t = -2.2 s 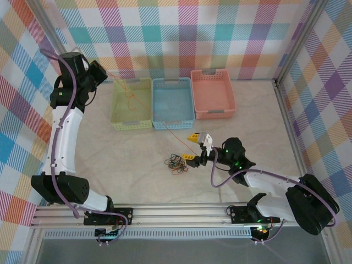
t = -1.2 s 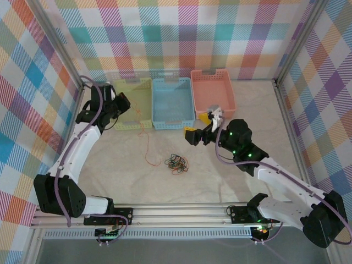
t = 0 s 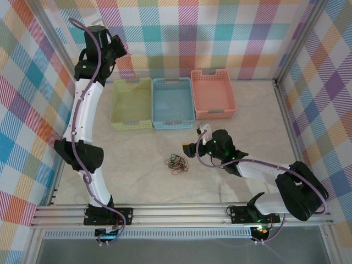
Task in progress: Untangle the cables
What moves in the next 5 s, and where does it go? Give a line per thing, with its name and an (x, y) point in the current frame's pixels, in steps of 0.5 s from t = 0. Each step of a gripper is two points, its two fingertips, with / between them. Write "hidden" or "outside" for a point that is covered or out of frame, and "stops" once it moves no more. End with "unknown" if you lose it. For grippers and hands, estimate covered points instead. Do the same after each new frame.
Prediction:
orange cable: (129, 73) (135, 101) (134, 109) stops
robot's left gripper: (117, 43)/(118, 43) (129, 79)/(130, 79) (127, 98)/(130, 96) (131, 103)/(138, 99) (166, 147)/(172, 146) (169, 159)/(175, 159) (170, 161)/(175, 161) (171, 162)/(172, 162) (170, 160)/(171, 160) (168, 156)/(168, 156) (170, 156)/(170, 156)
robot's right gripper: (183, 144)/(197, 135) (183, 144)/(197, 135) (183, 144)/(197, 135) (183, 145)/(195, 137) (182, 149)/(192, 140) (182, 149)/(192, 140) (182, 149)/(192, 141) (182, 149)/(192, 141) (182, 149)/(192, 141) (182, 147)/(191, 138) (181, 150)/(189, 141)

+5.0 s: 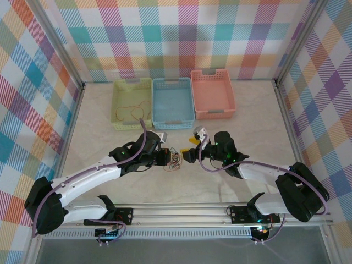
orange cable: (172, 163) (173, 165) (174, 167) (175, 168) (175, 166) (174, 167) (172, 170) (174, 169) (173, 167) (178, 160) (184, 150)
green cable: (173, 158) (175, 160) (177, 161) (179, 163) (178, 160) (177, 161) (176, 164) (178, 162) (177, 161) (180, 154) (184, 145)
black cable: (174, 160) (176, 162) (178, 164) (180, 166) (179, 163) (178, 164) (176, 168) (180, 166) (177, 164) (180, 157) (184, 147)
black cable: (173, 157) (174, 160) (176, 162) (178, 164) (177, 161) (176, 162) (175, 165) (177, 164) (175, 162) (178, 155) (183, 145)
robot's left gripper: (170, 156)/(170, 156) (174, 155)/(174, 155) (177, 156)/(177, 156) (178, 154)/(178, 154) (175, 152)/(175, 152) (177, 154)/(177, 154) (179, 154)/(179, 154) (178, 152)/(178, 152) (174, 152)/(175, 152) (179, 152)/(179, 152) (186, 148)/(186, 148)
robot's right gripper: (181, 150)/(189, 141) (179, 154)/(186, 143) (178, 153)/(186, 143) (178, 151)/(187, 142) (180, 151)/(189, 141) (177, 156)/(184, 144) (175, 154)/(183, 143) (178, 152)/(187, 142) (181, 152)/(190, 140) (177, 157)/(184, 145) (176, 153)/(183, 143)

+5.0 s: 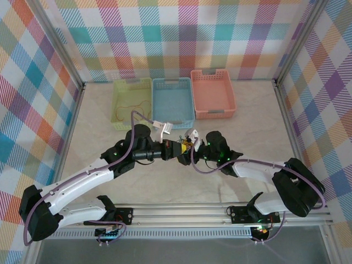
orange cable: (184, 150) (180, 148) (170, 150) (162, 151) (168, 162) (171, 162) (175, 162) (168, 153) (144, 152) (143, 158) (147, 164)
green cable: (184, 145) (180, 145) (169, 143) (164, 141) (171, 151) (174, 151) (178, 150) (166, 140) (143, 134) (145, 141) (155, 151)
black cable: (184, 147) (179, 150) (176, 158) (167, 161) (168, 167) (171, 167) (173, 168) (171, 164) (174, 160) (181, 156) (188, 152)
black cable: (183, 145) (176, 146) (168, 150) (162, 150) (168, 158) (172, 158) (175, 158) (167, 149) (147, 141) (148, 147) (154, 156)
robot's left gripper: (186, 148)/(186, 148) (179, 141)/(180, 141) (164, 135)/(164, 135) (162, 133)/(163, 133) (171, 143)/(171, 143) (176, 144)/(176, 144) (176, 143)/(176, 143) (164, 134)/(164, 134) (139, 124)/(139, 124) (134, 125)/(134, 126) (154, 149)/(155, 149)
robot's right gripper: (176, 154)/(183, 143) (178, 151)/(186, 143) (180, 149)/(188, 142) (179, 150)/(188, 141) (177, 158)/(183, 146) (176, 159)/(181, 148) (177, 155)/(178, 153) (178, 153)/(178, 153) (180, 149)/(181, 149) (183, 147)/(183, 146) (186, 144)/(187, 144)

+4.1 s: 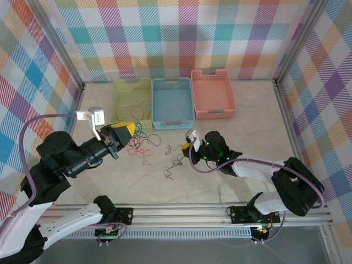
orange cable: (139, 153) (144, 159) (148, 166) (153, 172) stops
green cable: (137, 133) (147, 143) (157, 153) (166, 164) (167, 166) stops
black cable: (175, 160) (182, 155) (189, 151) (196, 147) (200, 146) (198, 147) (190, 151) (190, 151) (190, 151) (190, 149) (188, 150)
black cable: (142, 140) (149, 149) (155, 158) (162, 167) stops
robot's left gripper: (136, 124)/(136, 124) (137, 128)/(137, 128) (157, 151)/(157, 151) (176, 157)/(176, 157) (173, 147)/(184, 149) (174, 142)/(180, 148) (183, 144)/(186, 148) (183, 144)/(188, 148) (185, 145)/(186, 145) (174, 142)/(174, 142) (162, 126)/(162, 126)
robot's right gripper: (181, 149)/(181, 148) (183, 147)/(183, 146) (188, 143)/(188, 143) (201, 135)/(201, 135) (209, 128)/(209, 127) (204, 132)/(205, 132) (196, 134)/(196, 134) (194, 136)/(195, 135) (194, 136)/(194, 135) (196, 136)/(197, 136) (194, 143)/(194, 143)

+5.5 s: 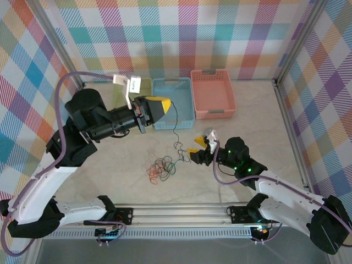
black cable: (179, 140) (176, 140) (179, 131) (181, 130) (183, 130) (183, 129) (183, 129) (185, 131) (184, 129) (183, 126) (183, 126)
robot's left gripper: (171, 102)/(171, 102) (177, 87)/(177, 87) (176, 76)/(176, 76) (180, 76)/(180, 76) (184, 76)/(184, 76) (180, 71)/(181, 71) (180, 73)/(180, 73) (183, 76)/(183, 76) (184, 75)/(184, 76) stops
robot's right gripper: (188, 149)/(194, 141) (180, 156)/(186, 142) (175, 165)/(178, 152) (177, 171)/(178, 155) (174, 171)/(174, 159) (174, 162)/(174, 162) (176, 163)/(178, 152) (182, 161)/(184, 152) (179, 169)/(180, 156) (175, 168)/(175, 161) (175, 164)/(175, 164)

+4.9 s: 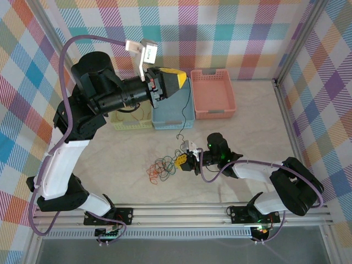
black cable: (183, 126) (181, 126) (171, 125) (155, 126) (156, 134) (165, 149) (173, 162) (173, 162) (174, 162) (175, 162) (177, 159)
robot's left gripper: (186, 75)/(186, 75) (185, 75)/(186, 75) (159, 73)/(160, 73) (121, 78)/(121, 78) (130, 102)/(130, 102) (123, 141)/(139, 143) (166, 156)/(178, 160) (180, 160)/(186, 161) (178, 159)/(178, 159) (177, 160)/(177, 161) (176, 156)/(176, 156)
robot's right gripper: (175, 165)/(175, 164) (175, 164)/(175, 164) (176, 161)/(176, 161) (177, 160)/(177, 159) (179, 158)/(179, 158) (183, 154)/(184, 154) (184, 155)/(184, 154) (184, 155)/(184, 155) (184, 156)/(185, 156) (185, 161)/(187, 154) (191, 159)/(194, 148)

